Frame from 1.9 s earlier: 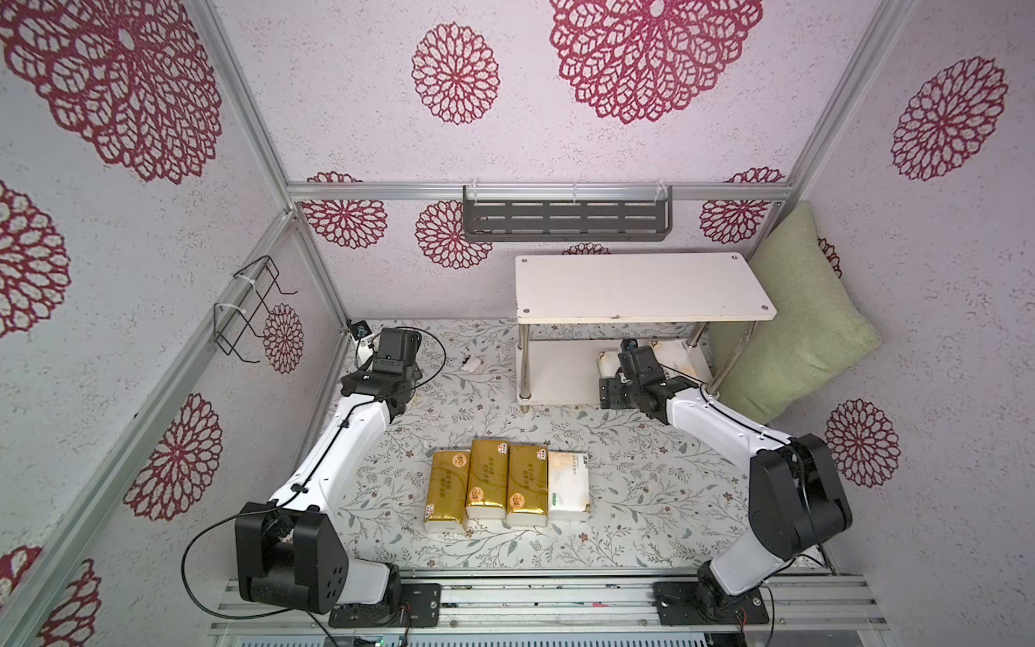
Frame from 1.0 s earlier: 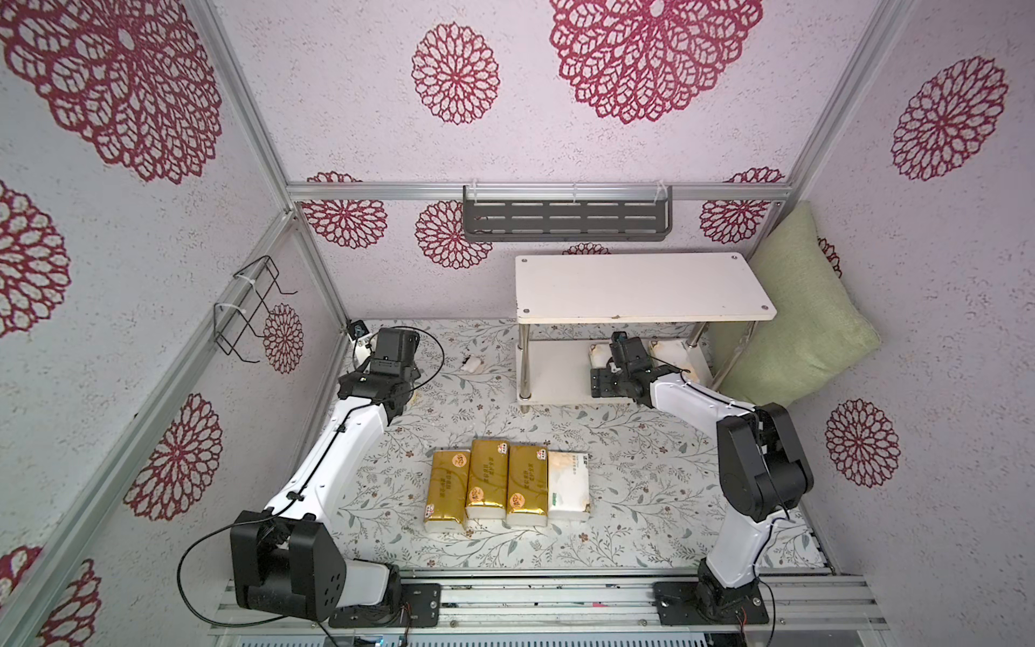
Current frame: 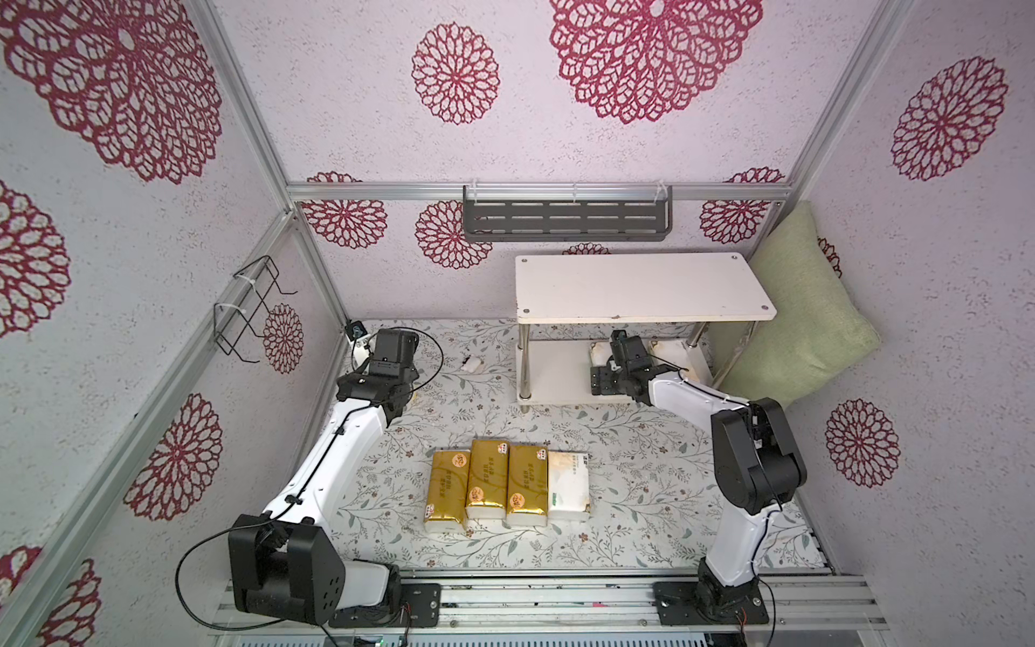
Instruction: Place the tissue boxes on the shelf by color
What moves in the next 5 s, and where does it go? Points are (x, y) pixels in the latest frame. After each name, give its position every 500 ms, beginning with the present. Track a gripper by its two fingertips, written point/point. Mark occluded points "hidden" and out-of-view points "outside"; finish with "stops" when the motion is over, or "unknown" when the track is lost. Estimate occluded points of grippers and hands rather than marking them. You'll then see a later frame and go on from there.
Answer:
robot's right gripper: (596, 379)/(629, 378) (596, 378)/(630, 377) (598, 377)/(632, 376) (598, 377)/(632, 376) (598, 378)/(632, 377) (597, 378)/(633, 377) (597, 377)/(633, 377) (597, 376)/(634, 376) (598, 364)/(636, 364) (603, 359)/(642, 360) (614, 365)/(654, 368)

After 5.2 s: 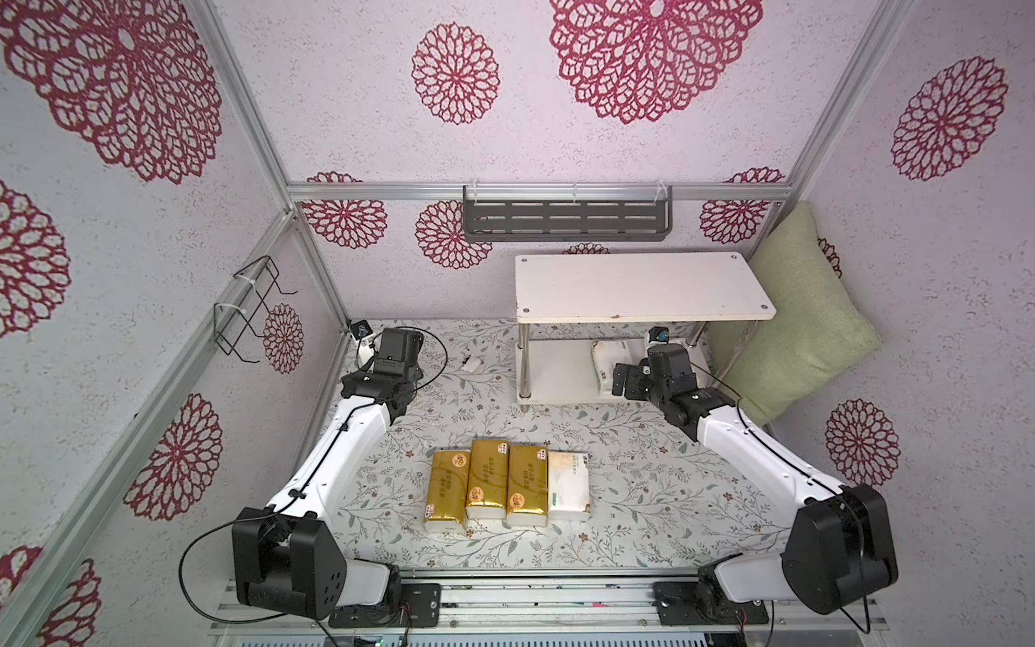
white tissue pack: (568, 485) (568, 485) (568, 485) (568, 485) (568, 485) (568, 485) (571, 483) (588, 474) (597, 469) stops
robot's right gripper: (614, 372)/(655, 376) (584, 433)/(624, 435) (570, 465)/(609, 471) (560, 470)/(598, 475) (550, 474)/(589, 477) (547, 475)/(586, 478) (552, 472)/(590, 473) (572, 465)/(609, 464) (578, 458)/(615, 453) (585, 451)/(623, 446) (583, 456)/(624, 456)

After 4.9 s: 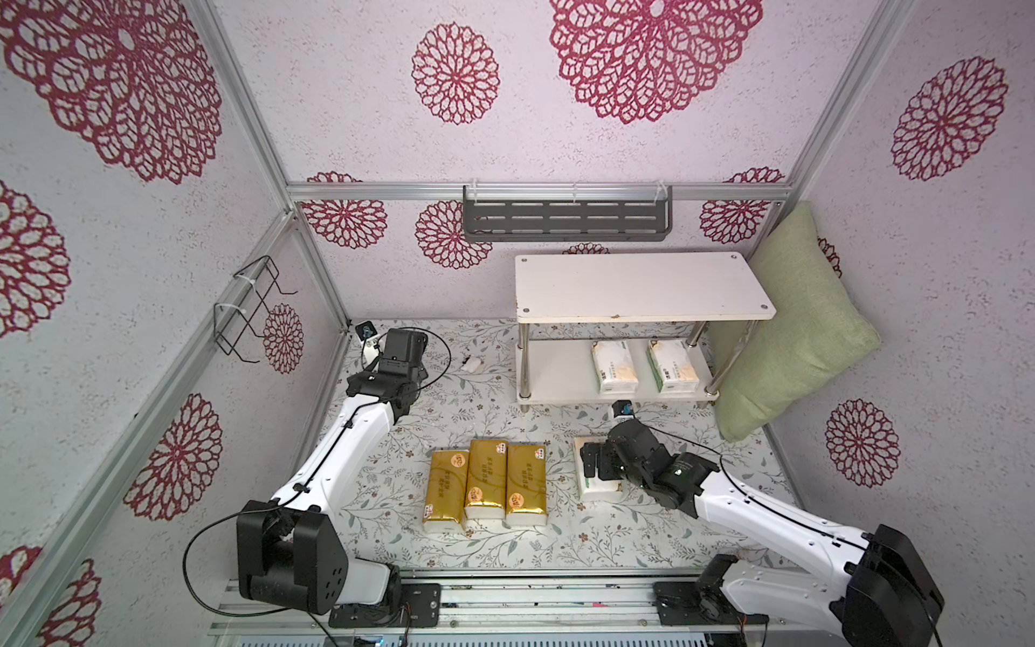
white tissue pack: (597, 469) (597, 469) (597, 469) (597, 469) (597, 469) (595, 469) (594, 467) (592, 466) (586, 455) (573, 422) (560, 388)
robot's right gripper: (582, 452)/(623, 450) (582, 468)/(624, 469) (582, 477)/(624, 478) (578, 480)/(620, 481) (578, 483)/(620, 484) (576, 481)/(618, 482) (576, 481)/(617, 481) (576, 479)/(615, 479) (572, 473)/(610, 471) (558, 435)/(595, 431) (549, 403)/(584, 399)

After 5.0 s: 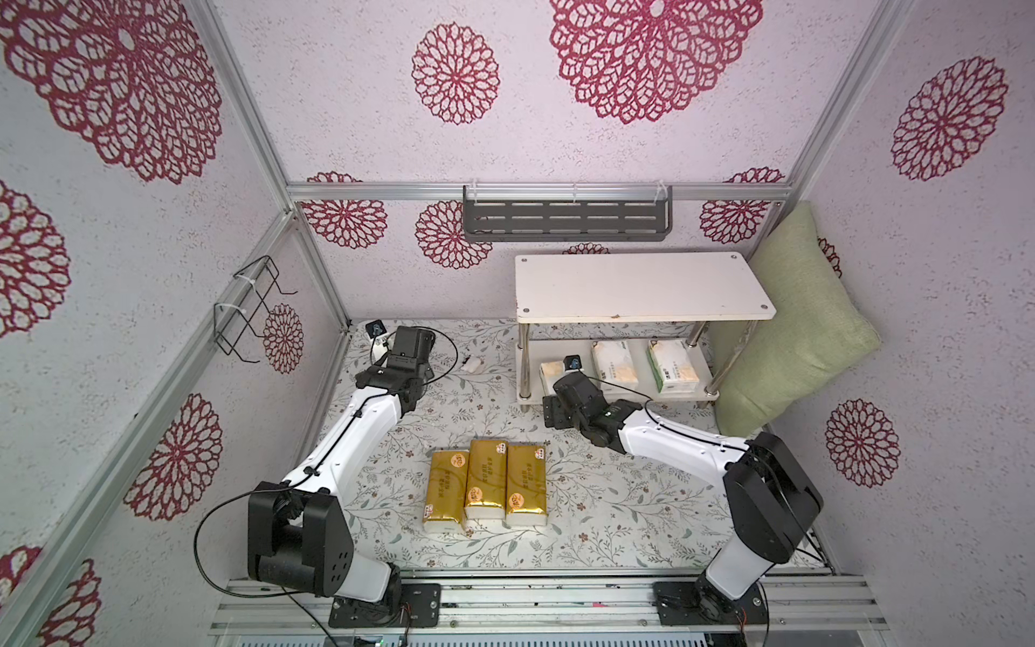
robot's right gripper: (549, 403)/(584, 399) (544, 385)/(579, 383) (543, 377)/(577, 376) (540, 377)/(574, 376) (539, 378)/(573, 378) (536, 377)/(571, 377) (535, 375)/(572, 377) (535, 371)/(572, 374) (535, 365)/(571, 369) (543, 363)/(579, 368) (552, 361)/(588, 367)

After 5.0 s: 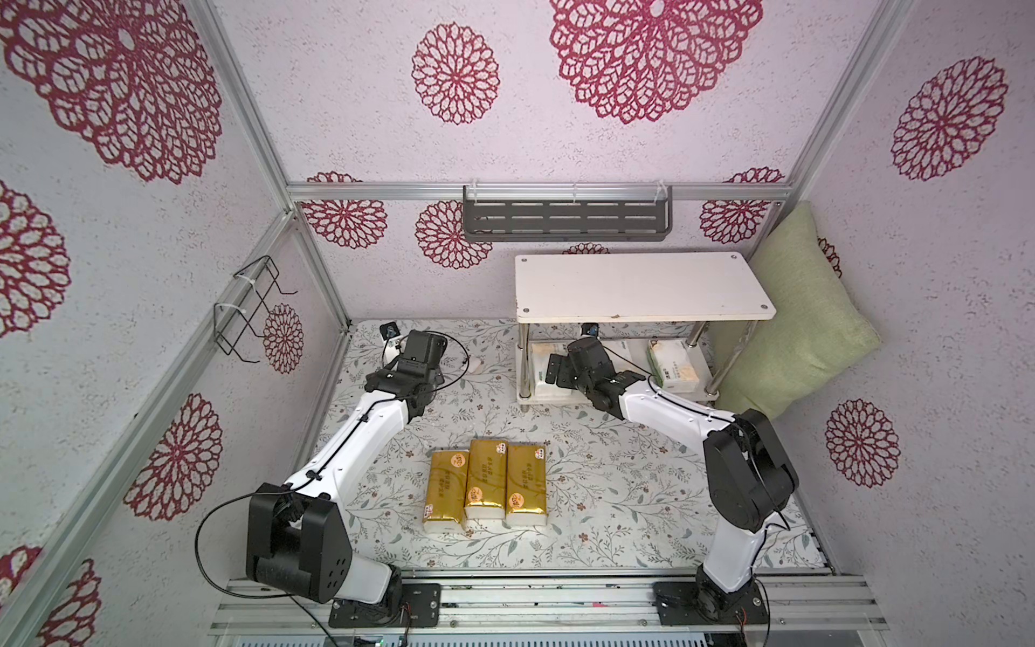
gold tissue pack: (446, 490) (446, 490) (446, 490) (446, 490) (446, 490) (446, 490) (447, 489) (450, 485) (459, 481) (467, 479) (467, 479)
gold tissue pack: (487, 477) (487, 477) (487, 477) (487, 477) (487, 477) (488, 477) (491, 477) (492, 477) (499, 477) (508, 476) (508, 476)
gold tissue pack: (526, 484) (526, 484) (526, 484) (526, 484) (526, 484) (527, 483) (529, 482) (531, 482) (539, 482) (548, 482) (548, 482)
robot's left gripper: (381, 383)/(422, 367) (390, 383)/(431, 369) (413, 401)/(454, 391) (424, 430)/(466, 420) (420, 473)/(463, 462) (423, 495)/(467, 486) (427, 495)/(469, 486) (430, 488)/(468, 478) (445, 484)/(482, 475) (445, 478)/(487, 467) (434, 450)/(476, 438)
robot's right gripper: (551, 362)/(588, 368) (559, 361)/(597, 366) (574, 380)/(614, 382) (588, 418)/(629, 417) (589, 423)/(630, 423) (587, 423)/(627, 422) (586, 422)/(626, 421) (582, 424)/(622, 423) (575, 443)/(615, 440) (576, 446)/(616, 443) (550, 455)/(591, 452)

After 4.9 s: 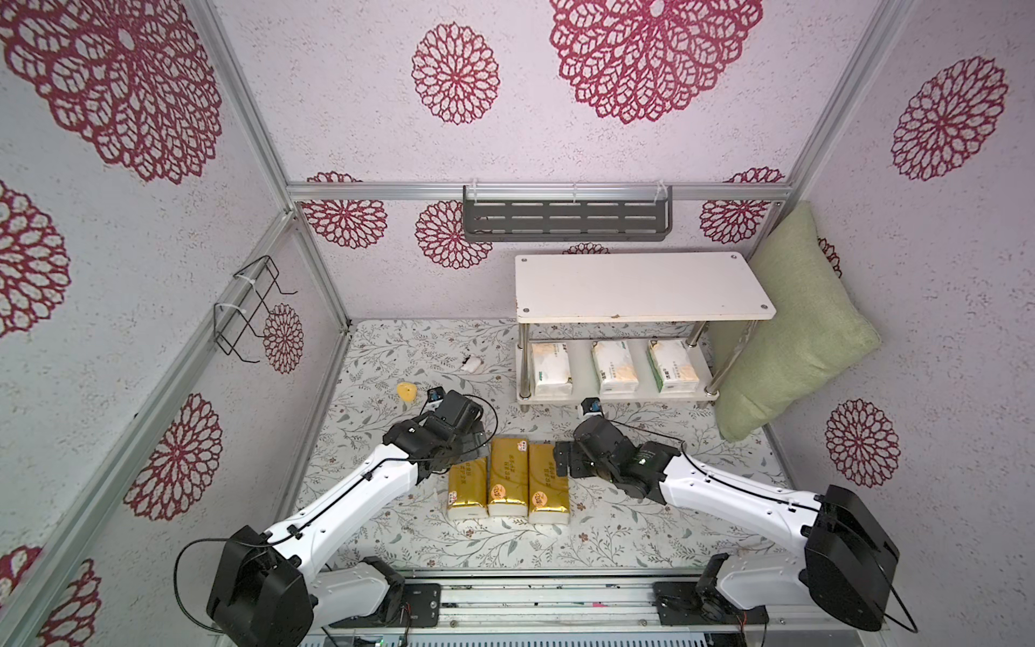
gold tissue pack: (548, 482) (548, 482) (564, 476) (579, 470) (590, 465) stops
robot's left gripper: (437, 452)/(479, 441) (419, 424)/(462, 410) stops
robot's right gripper: (555, 453)/(595, 450) (534, 464)/(575, 460) (527, 469)/(566, 465) (552, 460)/(587, 457) (568, 452)/(605, 444) (574, 457)/(612, 448) (584, 465)/(625, 459) (585, 474)/(626, 469) (584, 485)/(626, 480) stops

